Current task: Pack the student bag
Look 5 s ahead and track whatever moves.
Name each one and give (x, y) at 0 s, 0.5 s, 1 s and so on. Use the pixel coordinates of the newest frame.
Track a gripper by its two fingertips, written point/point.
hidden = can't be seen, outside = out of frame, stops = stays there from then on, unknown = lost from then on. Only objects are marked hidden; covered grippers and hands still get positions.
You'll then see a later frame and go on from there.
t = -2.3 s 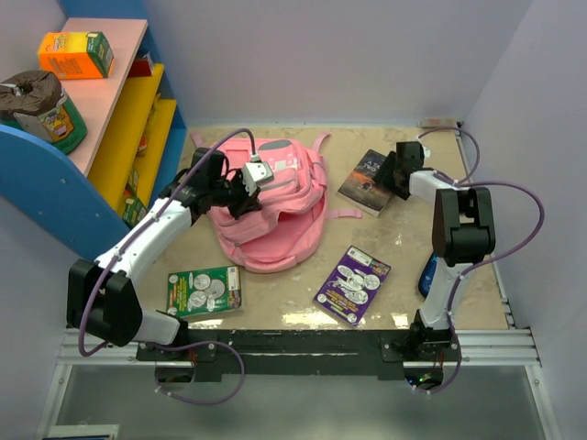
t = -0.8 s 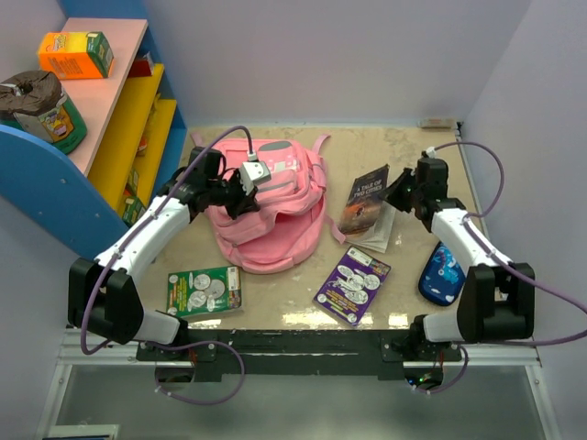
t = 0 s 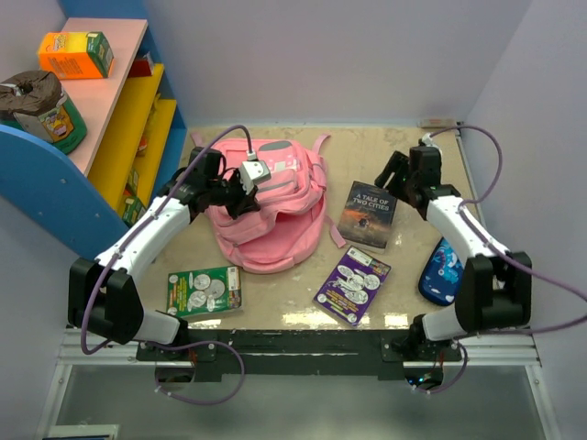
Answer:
pink backpack: (269, 203) (269, 203) (269, 203) (269, 203) (269, 203) (268, 203) (268, 203) (264, 202) (259, 199) (256, 197) (254, 196)
dark A Tale of Two Cities book: (368, 215) (368, 215) (368, 215) (358, 215) (350, 211) (342, 216) (341, 212) (334, 205) (324, 199) (320, 209) (326, 217)
robot's right gripper: (377, 180)/(397, 191) (381, 208)/(399, 216) (378, 206)/(392, 213) (374, 200)/(385, 206) (356, 202)/(367, 206) (357, 212)/(358, 212) (356, 210)/(356, 210) (352, 173)/(352, 173) (317, 173)/(317, 173) (320, 211)/(320, 211) (322, 240)/(335, 244)

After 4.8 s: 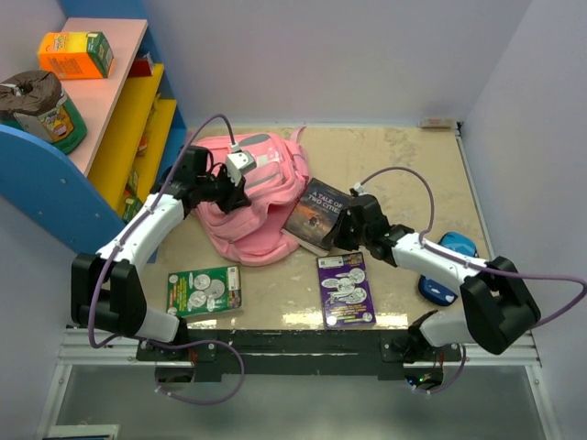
pink backpack: (254, 196) (254, 196) (254, 196) (253, 197) (243, 196) (233, 193) (231, 194) (232, 196) (232, 195) (254, 202) (258, 202)
dark A Tale of Two Cities book: (317, 215) (330, 217) (332, 217) (325, 217) (303, 219) (277, 223) (272, 225) (276, 224) (269, 218) (258, 220) hidden
purple book: (346, 291) (346, 291) (346, 291) (346, 291) (333, 287) (331, 286) (331, 286) (331, 286) (331, 286) (333, 286) (338, 288)
green book: (205, 291) (205, 291) (205, 291) (205, 291) (197, 294) (192, 294) stops
robot's left gripper: (249, 200)/(250, 201) (249, 202)/(250, 202) (249, 202)/(250, 203) (250, 203)/(250, 204) (248, 206)/(248, 207) (243, 207)/(243, 207) (243, 206)/(244, 207) (245, 207)/(245, 208) (247, 206)/(248, 207) (265, 197)/(266, 197) (264, 196)/(264, 196)
robot's right gripper: (324, 240)/(324, 240) (340, 219)/(359, 227) (364, 209)/(382, 221) (347, 209)/(354, 214) (328, 215)/(329, 216) (297, 228)/(298, 229) (274, 231)/(287, 238) (284, 240)/(289, 242) (265, 222)/(266, 222) (257, 223)/(258, 224) (266, 205)/(278, 211)

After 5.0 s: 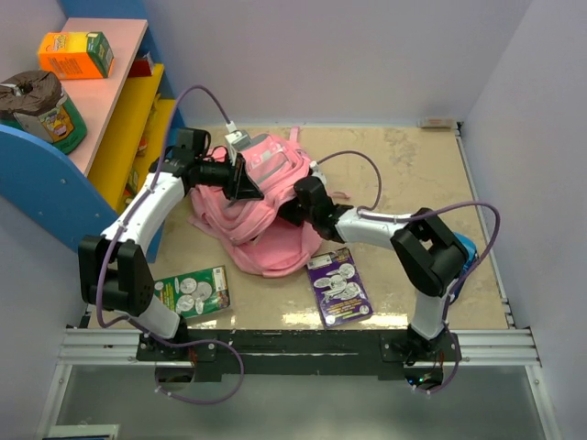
pink backpack: (258, 202) (268, 212) (274, 218) (272, 214) stops
purple book: (338, 288) (338, 288) (335, 287) (324, 285) (325, 281) (329, 271) (314, 250) (332, 263) (340, 268) (341, 269) (315, 260)
robot's right gripper: (266, 205)/(278, 211) (323, 233)/(353, 240) (340, 265)/(369, 275) (339, 284)/(340, 284) (342, 273)/(342, 274) (341, 253)/(341, 253) (331, 230)/(332, 230) (314, 225)/(314, 225) (324, 223)/(351, 235) (346, 259)/(374, 272) (311, 256)/(332, 271)

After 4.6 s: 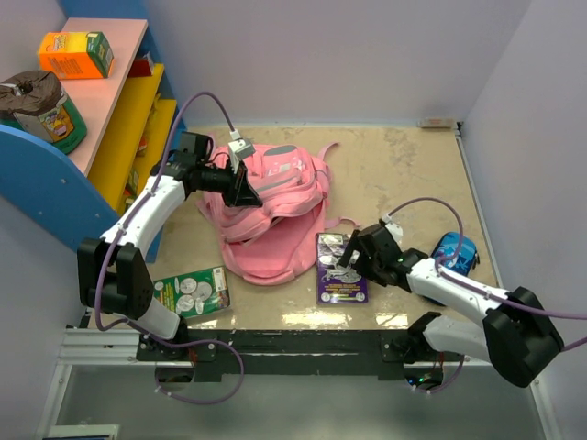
purple book: (341, 269) (306, 257) (270, 246) (254, 245) (254, 245) (254, 238) (253, 217) hidden hidden hidden hidden
green book: (191, 294) (191, 294) (191, 294) (191, 294) (191, 294) (191, 294) (191, 294) (191, 294) (191, 294) (191, 294) (209, 294)
robot's right gripper: (340, 262)/(367, 275) (303, 256)/(322, 271) (283, 235)/(295, 250) (269, 213)/(281, 228) (286, 248)/(287, 249) (260, 280)/(260, 280) (263, 244)/(263, 244) (252, 244)/(265, 239) (216, 311)/(232, 288) (212, 316)/(219, 287) (205, 315)/(208, 288)

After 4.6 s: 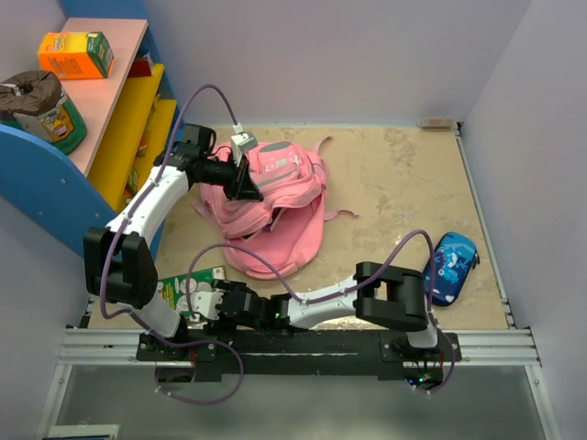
green book: (191, 294) (216, 294) (242, 293) (268, 288) (290, 270) (290, 259) (278, 257) (277, 249) (280, 240) (277, 240) (282, 236)
robot's right gripper: (214, 316)/(219, 288) (205, 311)/(207, 289) (233, 300)/(234, 299) (282, 307)/(283, 306) (304, 268)/(305, 267) (299, 242)/(300, 241) (275, 248)/(276, 247) (270, 223)/(270, 222) (264, 241)/(265, 240) (241, 242)/(247, 228) (260, 235)/(288, 218)

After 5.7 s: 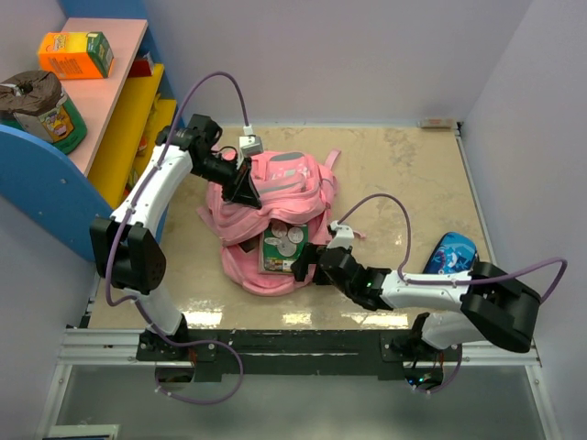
green book: (285, 239) (283, 241) (274, 231) (268, 225) (263, 233) (258, 232) (258, 230) (257, 232) (257, 234) stops
robot's left gripper: (263, 204)/(263, 205) (262, 208)/(262, 208) (262, 208)/(262, 209) (260, 205)/(260, 206) (261, 202)/(261, 203) (259, 199)/(259, 200) (258, 198)/(258, 199) (250, 195)/(250, 196) (255, 180)/(256, 180) (258, 203)/(258, 204) (260, 211)/(260, 212)
robot's right gripper: (292, 266)/(319, 266) (278, 274)/(297, 275) (272, 261)/(286, 261) (251, 235)/(277, 232) (280, 229)/(310, 227) (270, 212)/(281, 211) (260, 198)/(273, 198) (257, 195)/(258, 195) (278, 204)/(278, 204) (269, 211)/(285, 211) (306, 239)/(306, 239)

